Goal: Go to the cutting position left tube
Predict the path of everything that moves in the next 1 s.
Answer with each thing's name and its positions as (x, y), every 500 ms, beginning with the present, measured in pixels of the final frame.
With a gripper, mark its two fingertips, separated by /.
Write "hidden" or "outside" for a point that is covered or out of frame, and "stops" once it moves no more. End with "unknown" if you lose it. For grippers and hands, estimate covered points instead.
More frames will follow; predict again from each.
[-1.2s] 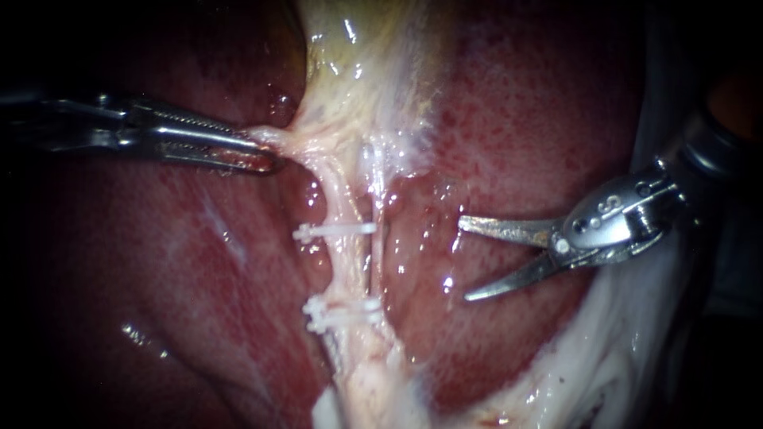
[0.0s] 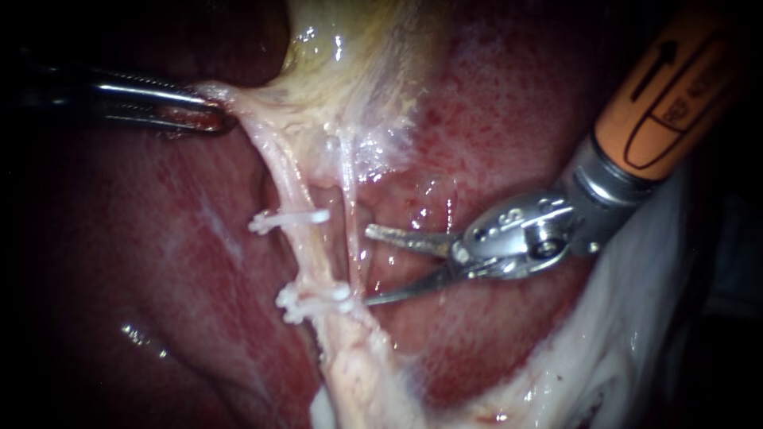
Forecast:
right gripper: (367, 230)/(365, 302) (332, 241)/(329, 302) (320, 247)/(320, 303)

